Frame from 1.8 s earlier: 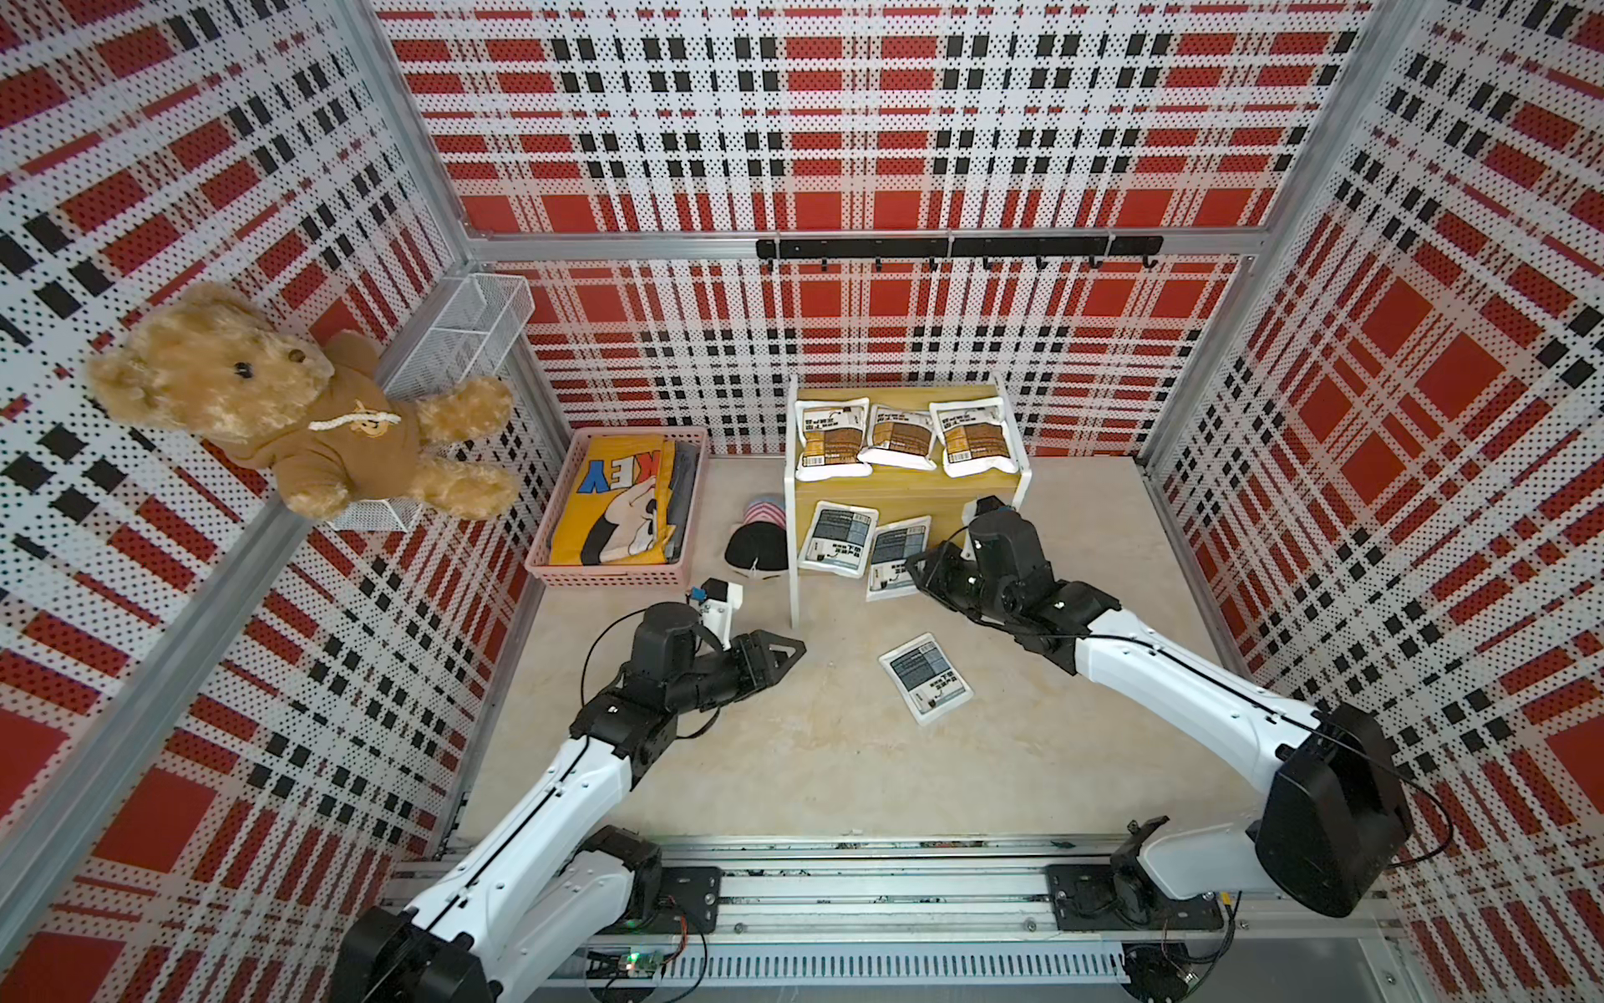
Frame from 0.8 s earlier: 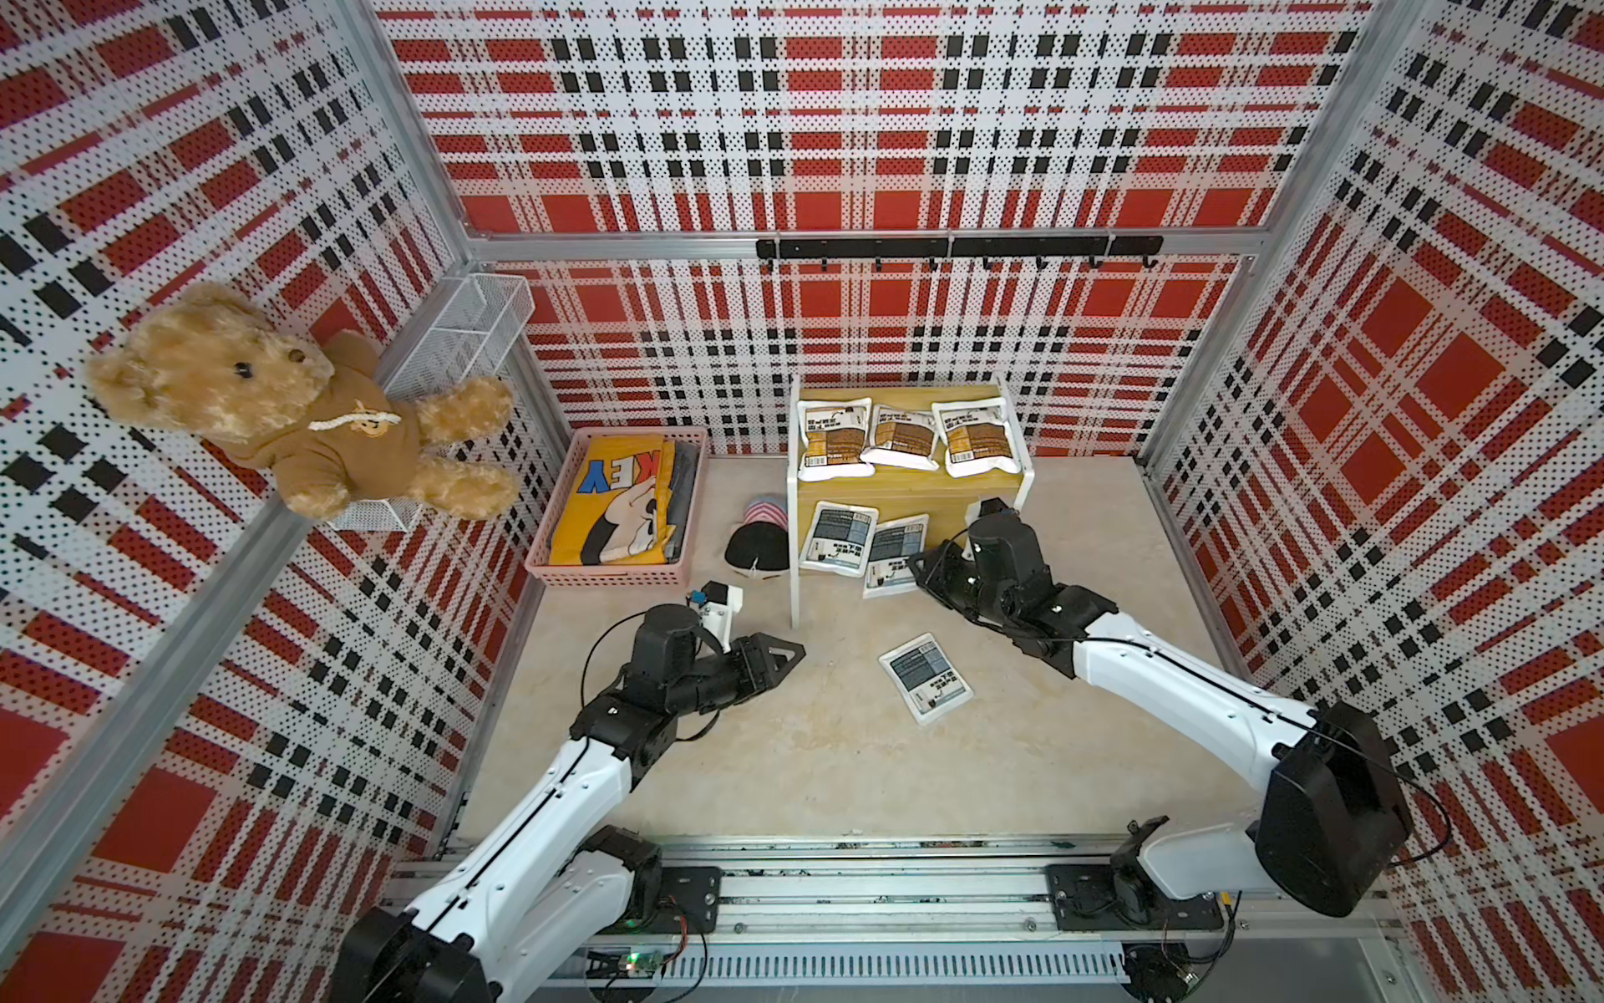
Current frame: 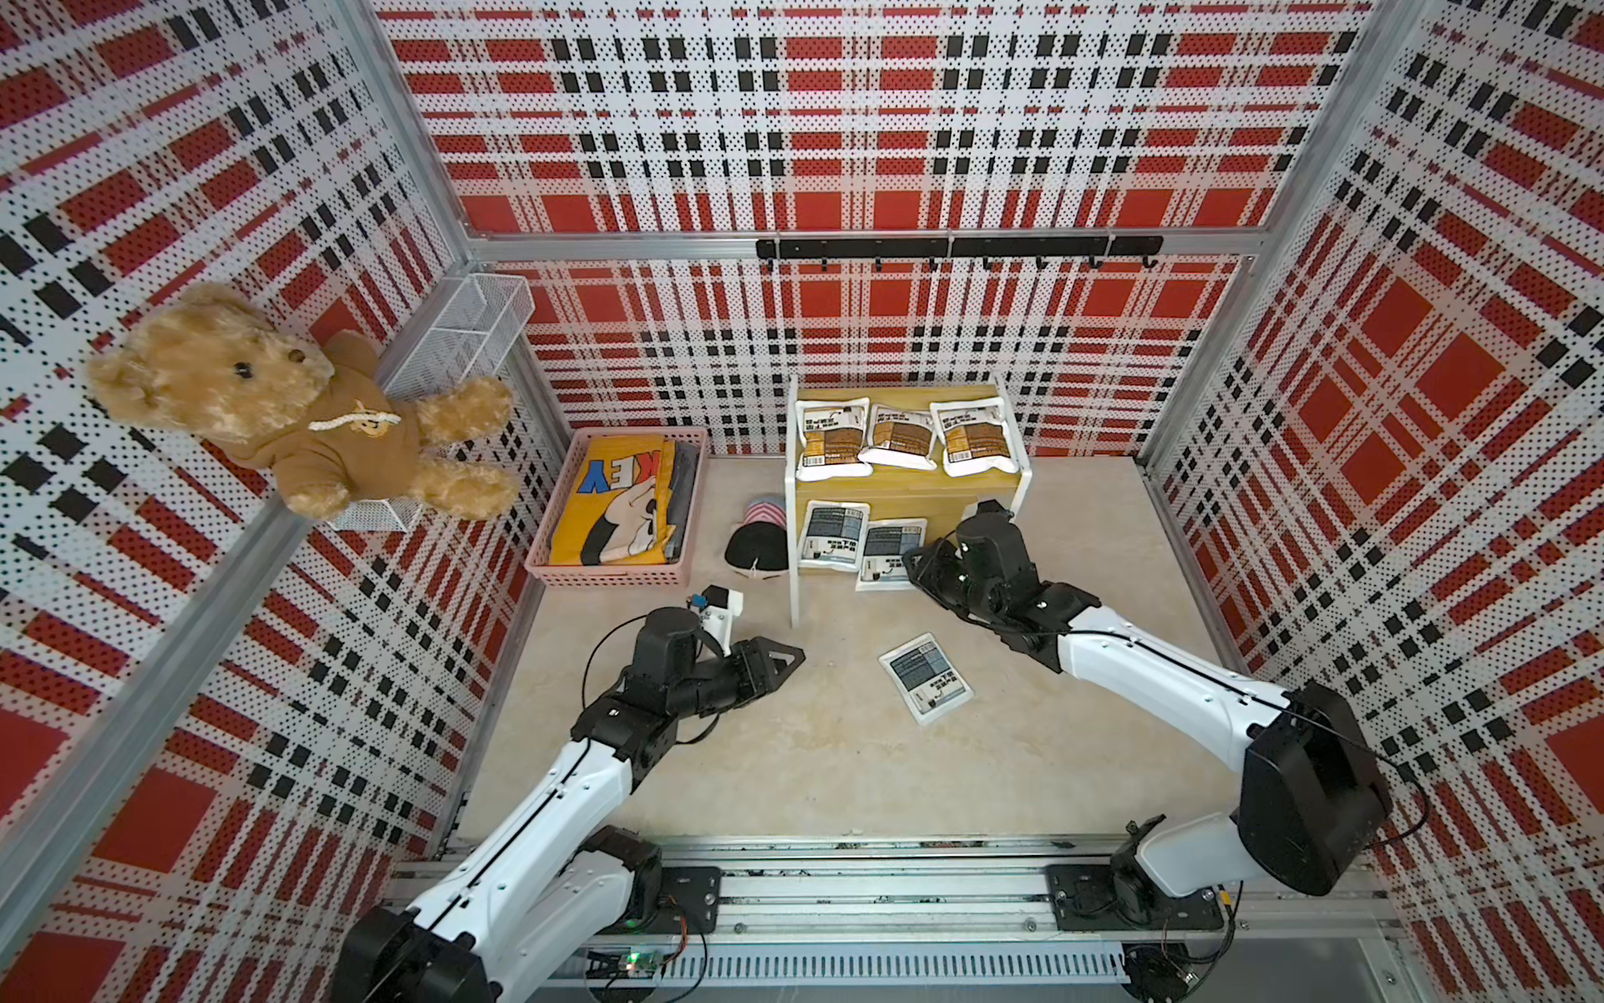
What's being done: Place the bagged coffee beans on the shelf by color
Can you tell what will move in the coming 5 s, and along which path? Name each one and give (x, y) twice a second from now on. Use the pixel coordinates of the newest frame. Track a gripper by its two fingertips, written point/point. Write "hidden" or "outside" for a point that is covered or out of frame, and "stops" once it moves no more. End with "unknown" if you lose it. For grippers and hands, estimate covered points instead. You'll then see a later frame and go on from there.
robot's right gripper: (906, 555)/(917, 564) (904, 554)/(924, 571) (913, 550)/(942, 576) (920, 568)/(951, 593) (911, 630)/(912, 630) (898, 614)/(899, 615) (897, 586)/(898, 587) stops

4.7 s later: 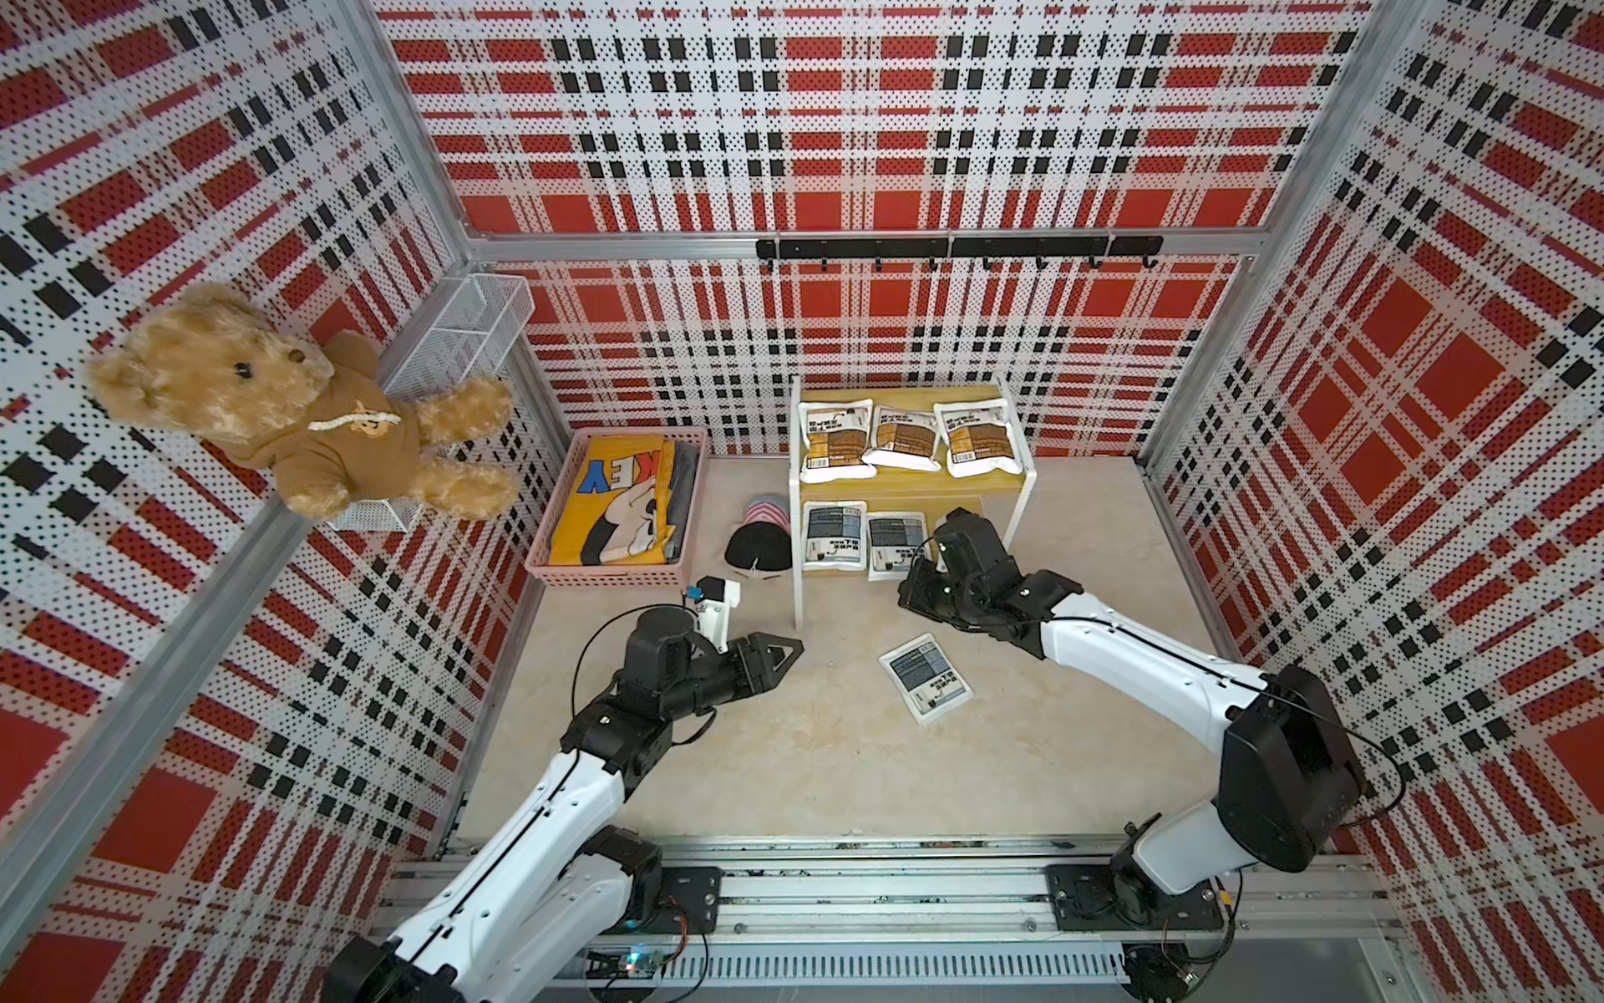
grey and white coffee bag: (925, 677) (925, 677) (925, 677) (925, 677) (925, 677) (918, 677) (897, 677) (897, 677) (897, 677) (892, 677) (884, 677)
robot's left gripper: (782, 653)/(802, 646) (782, 653)/(801, 646) (799, 683)/(821, 675) (825, 690)/(847, 676) (830, 702)/(854, 684) (832, 702)/(855, 685) (825, 698)/(848, 682) (834, 688)/(860, 677) (840, 683)/(868, 674) (850, 682)/(878, 676) (855, 682)/(878, 677)
robot's right gripper: (903, 587)/(904, 588) (901, 586)/(902, 587) (919, 667)/(958, 683) (954, 671)/(993, 692) (936, 665)/(974, 680) (925, 667)/(962, 680) (890, 678)/(927, 685) (894, 672)/(933, 678) (899, 674)/(936, 681) (883, 673)/(918, 680) (875, 672)/(910, 678)

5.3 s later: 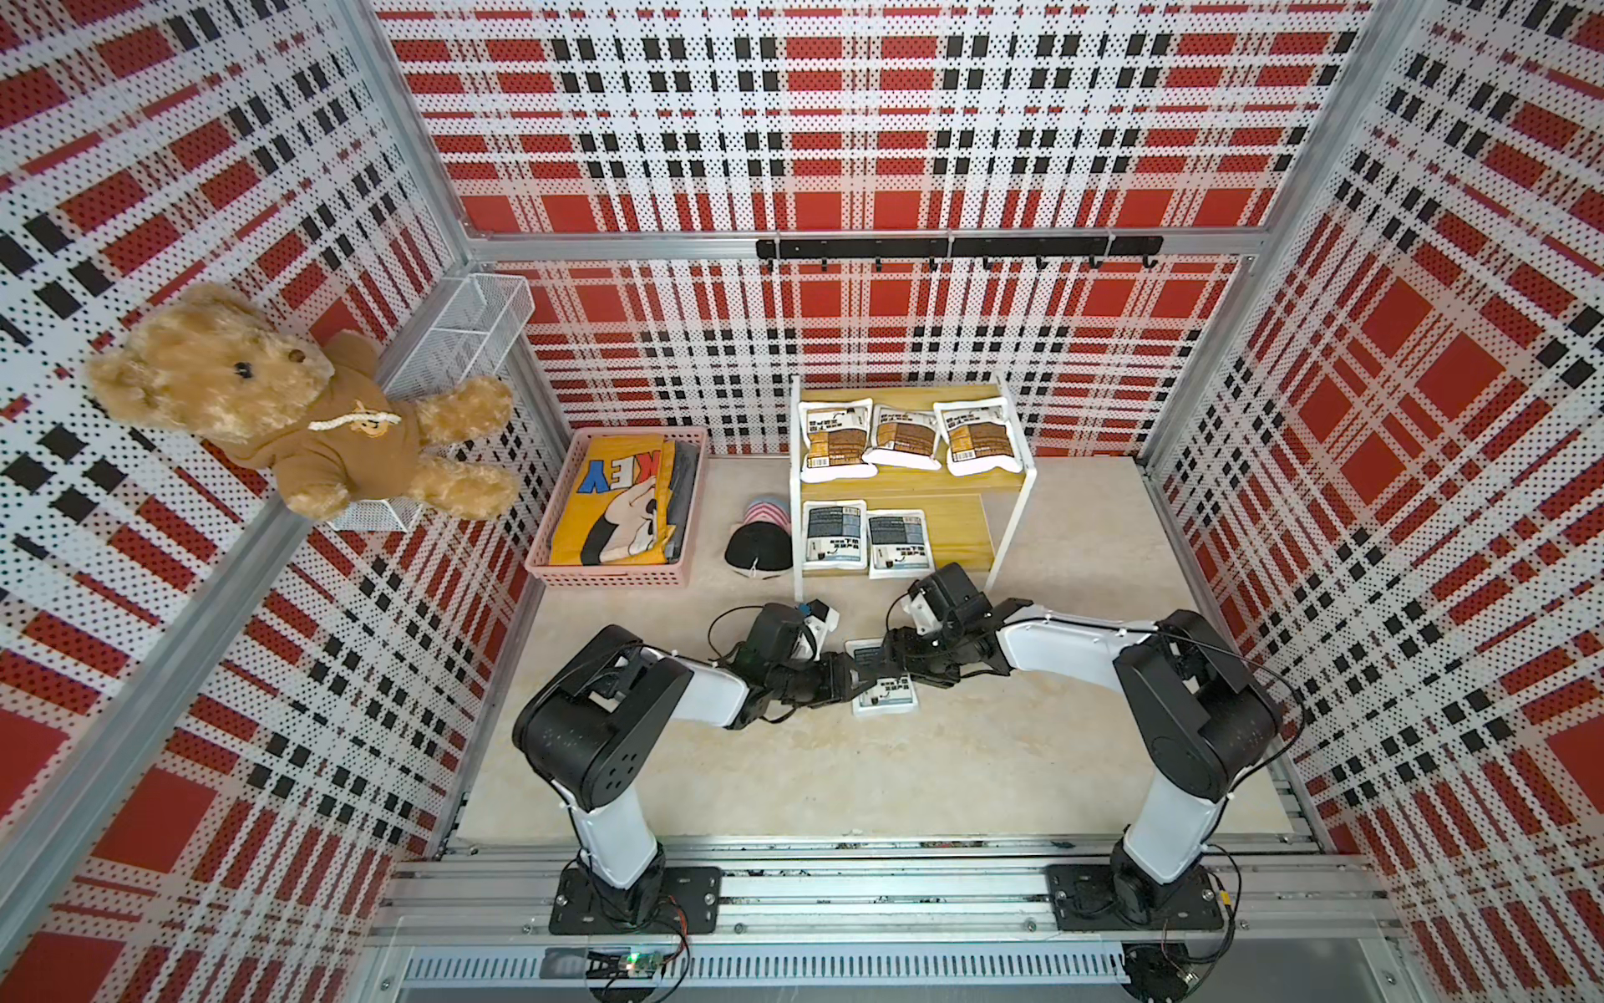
grey and white coffee bag: (880, 677) (872, 676) (865, 675) (863, 663) (872, 627) (879, 625) (887, 623) (917, 601) (949, 573) (957, 562) (959, 560)
robot's left gripper: (857, 688)/(877, 683) (862, 697)/(874, 693) (854, 703)/(860, 701) (856, 678)/(862, 675) (867, 648)/(871, 645) (877, 649)/(882, 646) (876, 646)/(883, 643) (858, 637)/(870, 630) (833, 637)/(846, 629) stops
robot's right gripper: (870, 670)/(903, 678) (863, 673)/(895, 680) (870, 679)/(905, 686) (909, 670)/(940, 680) (919, 657)/(935, 665) (905, 662)/(917, 668) (909, 654)/(911, 655) (943, 637)/(946, 639) (969, 595)/(973, 597) (970, 585)/(974, 586) (976, 581)/(980, 582)

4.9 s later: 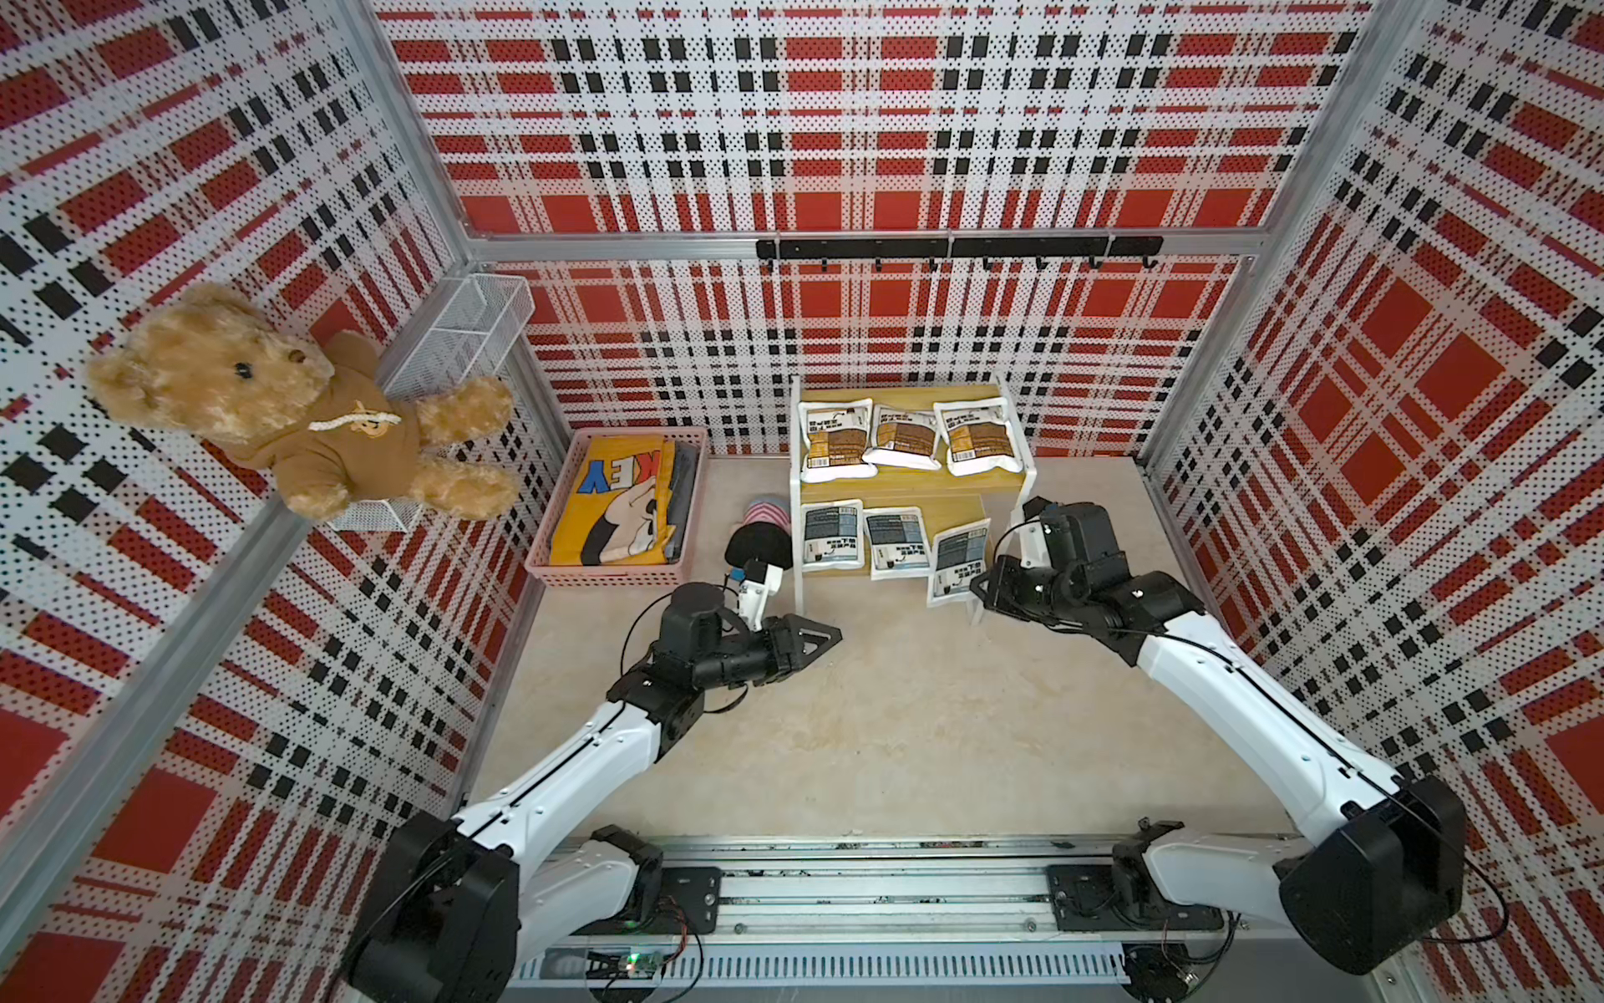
robot's left gripper: (827, 643)/(840, 635) (827, 643)/(840, 635) (829, 645)/(842, 638) (894, 659)/(926, 681) (931, 617)/(947, 613) (936, 616)/(942, 597) (964, 640)/(967, 617) (960, 622)/(957, 604) (970, 599)/(964, 583) (972, 585)/(970, 578) (981, 581)/(980, 578)
robot's right gripper: (974, 584)/(978, 586) (979, 575)/(983, 577) (977, 574)/(982, 576) (976, 575)/(980, 576) (977, 579)/(982, 580) (981, 582)/(985, 584) (977, 570)/(981, 571) (973, 570)/(978, 571) (973, 573)/(978, 574) (973, 573)/(980, 575) (961, 574)/(1015, 585)

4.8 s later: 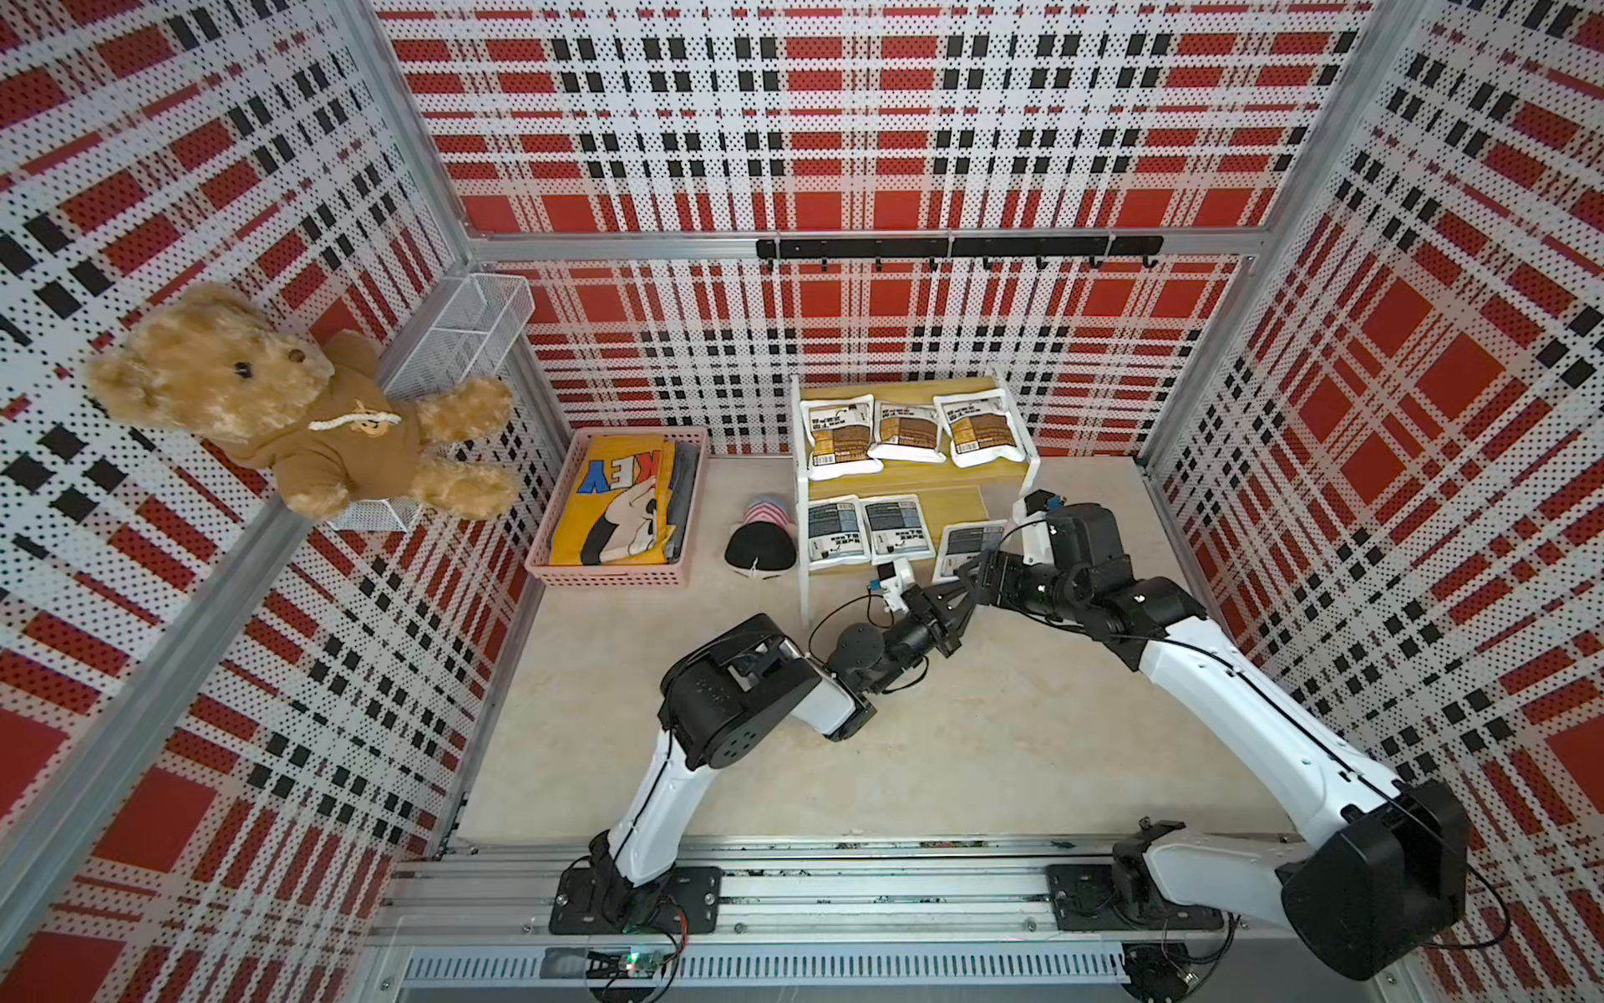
grey and white coffee bag: (967, 552) (968, 551) (972, 545) (972, 536) (972, 534) (966, 534) (969, 518) stops
robot's left gripper: (980, 581)/(979, 578) (978, 578)/(977, 575) (986, 575)/(983, 568) (995, 565)/(992, 556) (995, 560)/(992, 551) (971, 569)/(970, 564) (989, 537)/(987, 531) (1001, 543)/(997, 532) (1010, 557)/(1008, 543) stops
robot's right gripper: (960, 572)/(999, 580) (979, 588)/(1034, 598) (978, 593)/(1034, 604) (982, 602)/(1036, 613) (982, 602)/(1035, 614) (978, 607)/(1030, 619) (977, 613)/(1029, 625) (981, 610)/(1033, 623) (982, 610)/(1033, 623) (983, 615)/(1033, 628) (994, 605)/(1042, 620)

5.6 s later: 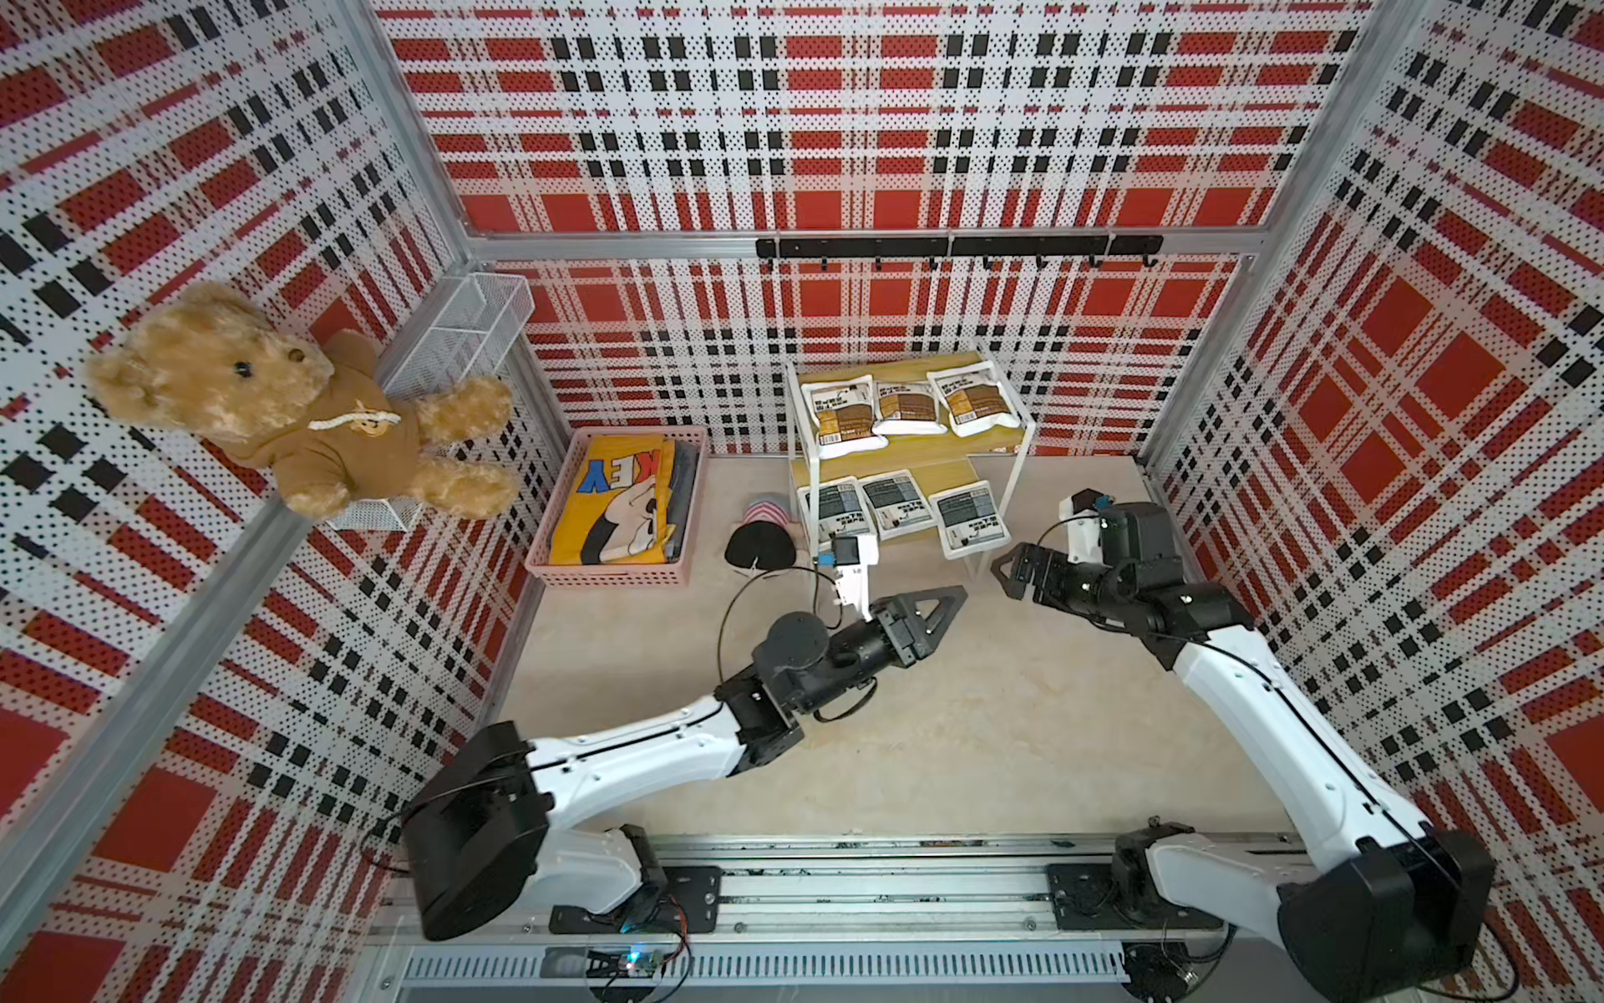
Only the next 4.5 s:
robot's left gripper: (948, 593)/(963, 591) (797, 616)/(821, 614) (731, 627)/(777, 612) (713, 636)/(764, 616) (707, 635)/(757, 614) (710, 637)/(759, 617) (703, 636)/(754, 618) (692, 635)/(742, 618) stops
robot's right gripper: (994, 567)/(1049, 583) (1007, 585)/(1017, 588) (993, 571)/(995, 571) (985, 549)/(987, 549) (978, 543)/(980, 544) (958, 569)/(960, 570) (973, 554)/(974, 555) (950, 568)/(952, 568) (937, 550)/(939, 550) (931, 541)/(933, 542)

